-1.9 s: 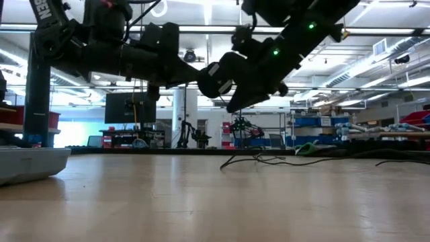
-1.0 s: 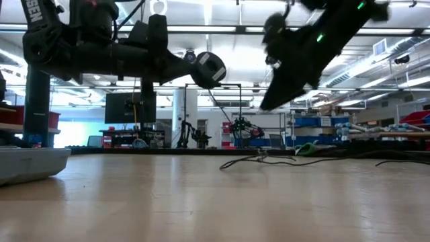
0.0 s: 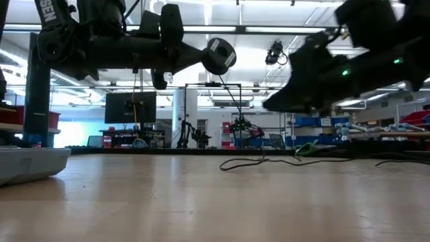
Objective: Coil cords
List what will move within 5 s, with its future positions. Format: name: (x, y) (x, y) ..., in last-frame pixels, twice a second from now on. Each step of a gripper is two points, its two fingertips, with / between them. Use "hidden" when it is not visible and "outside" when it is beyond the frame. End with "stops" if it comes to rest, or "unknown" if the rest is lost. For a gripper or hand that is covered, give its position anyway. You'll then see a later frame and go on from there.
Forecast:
black spool with white labels: (219, 56) (220, 59) (221, 61) (222, 66) (222, 70) (216, 72) (214, 72) (214, 75) (236, 78) (242, 73) (241, 71)
thin black cord: (286, 155) (287, 154) (288, 153) (289, 149) (290, 145) (290, 142) (289, 141) (289, 141) (292, 142) (292, 141) (292, 136)
robot's left gripper: (206, 55)/(206, 55) (206, 54)/(206, 54) (211, 61)/(211, 61) (230, 77)/(230, 77) (228, 68)/(228, 68) (204, 69)/(204, 69) (200, 69)/(200, 69) (202, 72)/(202, 72) (227, 70)/(227, 70) (230, 68)/(230, 68) (229, 66)/(229, 66)
robot's right gripper: (262, 106)/(266, 108) (244, 127)/(248, 127) (260, 112)/(261, 112) (252, 67)/(252, 67) (225, 110)/(226, 110) (268, 112)/(272, 110) (297, 104)/(303, 102) (313, 130)/(319, 132) (304, 95)/(303, 100) (304, 101)/(304, 106) (304, 101)/(304, 106)

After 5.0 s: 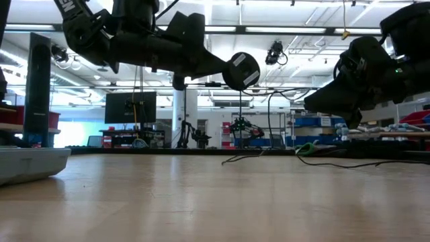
black spool with white labels: (241, 71) (240, 75) (242, 72) (244, 69) (245, 65) (245, 62) (244, 60) (244, 59) (245, 57) (245, 58) (240, 74)
thin black cord: (292, 136) (292, 140) (292, 138) (292, 136) (292, 135) (291, 134) (291, 133) (291, 132) (288, 128) stops
robot's left gripper: (229, 66)/(229, 66) (229, 69)/(229, 69) (229, 69)/(229, 69) (231, 65)/(231, 65) (233, 60)/(233, 60) (233, 59)/(233, 59) (232, 63)/(234, 59) (234, 63)/(236, 57) (235, 63)/(235, 59) (235, 62)/(235, 62) (231, 77)/(231, 77)
robot's right gripper: (304, 101)/(304, 106) (304, 100)/(304, 105) (296, 89)/(296, 94) (276, 78)/(277, 82) (260, 68)/(261, 72) (257, 60)/(256, 60) (256, 59)/(256, 60) (256, 55)/(256, 55) (256, 53)/(256, 53) (256, 47)/(254, 53) (265, 49)/(263, 62)

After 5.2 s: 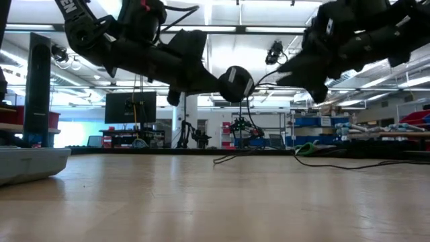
black spool with white labels: (236, 84) (228, 93) (216, 80) (203, 67) (198, 62) (200, 60) (205, 57) (206, 72) (216, 88) (215, 74) (210, 59)
thin black cord: (286, 130) (286, 133) (281, 134) (275, 134) (272, 134) (272, 135) (277, 133) (279, 114) (270, 120) (269, 151) (274, 157)
robot's left gripper: (225, 88)/(225, 88) (219, 94)/(219, 94) (202, 79)/(202, 79) (189, 70)/(189, 70) (190, 68)/(190, 68) (192, 66)/(192, 66) (196, 62)/(196, 62) (196, 78)/(196, 78) (206, 93)/(206, 93) (207, 79)/(207, 79) (202, 66)/(202, 66)
robot's right gripper: (278, 72)/(277, 82) (297, 100)/(298, 105) (290, 117)/(291, 121) (267, 113)/(271, 116) (229, 91)/(232, 95) (217, 97)/(219, 99) (232, 108)/(232, 108) (244, 64)/(244, 64) (205, 51)/(205, 51) (200, 95)/(200, 95) (246, 120)/(246, 120)

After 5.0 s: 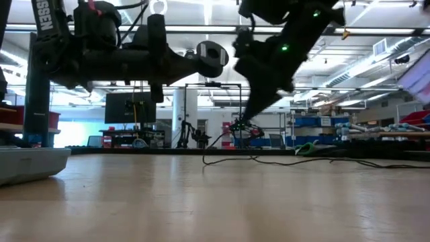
black spool with white labels: (210, 59) (214, 70) (220, 76) (222, 69) (218, 62) (209, 59) (202, 58) (203, 58) (203, 58) (206, 65) (212, 78)
thin black cord: (274, 157) (277, 138) (276, 138) (276, 151) (277, 151) (273, 146) (270, 145) (271, 145) (271, 145) (269, 141) (266, 135)
robot's left gripper: (202, 66)/(202, 66) (202, 72)/(202, 72) (209, 84)/(209, 84) (213, 76)/(213, 76) (215, 67)/(215, 67) (195, 66)/(195, 66) (195, 65)/(195, 65) (195, 65)/(195, 65) (195, 64)/(195, 64) (196, 71)/(196, 71) (205, 84)/(205, 84)
robot's right gripper: (246, 120)/(246, 120) (251, 74)/(251, 74) (218, 47)/(218, 47) (206, 71)/(207, 72) (252, 109)/(253, 108) (310, 93)/(310, 93) (262, 93)/(262, 93) (228, 105)/(229, 108) (221, 126)/(222, 126) (246, 90)/(246, 90) (222, 63)/(222, 63)

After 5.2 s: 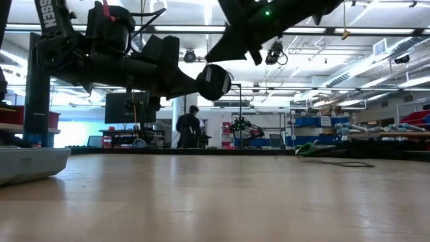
black spool with white labels: (214, 83) (213, 76) (213, 69) (215, 64) (216, 61) (216, 60) (216, 61) (216, 70) (216, 78) (213, 70) (215, 44)
thin black cord: (264, 132) (263, 138) (262, 140) (261, 138) (260, 137) (260, 136) (259, 131) (253, 104) (247, 77) (228, 128) (215, 140)
robot's left gripper: (204, 87)/(204, 87) (203, 81)/(203, 81) (204, 77)/(204, 77) (205, 72)/(205, 72) (206, 67)/(206, 67) (207, 67)/(207, 67) (207, 67)/(207, 67) (207, 76)/(207, 76) (206, 83)/(206, 83) (205, 75)/(205, 75) (206, 52)/(206, 52)
robot's right gripper: (207, 60)/(207, 60) (202, 87)/(202, 88) (245, 121)/(246, 121) (297, 106)/(298, 105) (276, 102)/(276, 103) (256, 79)/(258, 84) (234, 89)/(237, 93) (254, 70)/(254, 70) (235, 36)/(235, 36) (207, 81)/(207, 81) (218, 125)/(218, 125)

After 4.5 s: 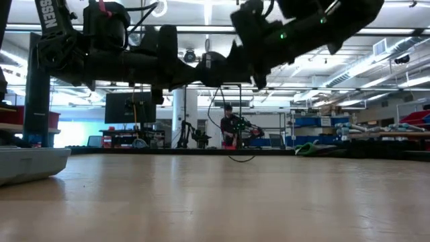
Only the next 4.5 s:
black spool with white labels: (213, 70) (215, 44) (217, 38) (214, 25) (216, 24) (220, 32) (224, 39) (227, 68) (223, 86) (226, 65)
thin black cord: (228, 128) (215, 140) (224, 138) (277, 117) (247, 130) (261, 128) (275, 125) (279, 120) (275, 119) (279, 130)
robot's left gripper: (205, 75)/(205, 75) (206, 52)/(206, 52) (208, 47)/(208, 47) (206, 34)/(206, 34) (208, 33)/(208, 33) (216, 8)/(216, 8) (218, 36)/(218, 36) (217, 74)/(217, 74) (211, 92)/(211, 92) (217, 70)/(217, 70)
robot's right gripper: (207, 81)/(207, 81) (218, 125)/(218, 125) (252, 124)/(252, 124) (306, 110)/(306, 110) (262, 151)/(262, 151) (267, 164)/(267, 164) (318, 143)/(318, 143) (314, 87)/(314, 87) (268, 69)/(268, 69) (328, 113)/(329, 113)

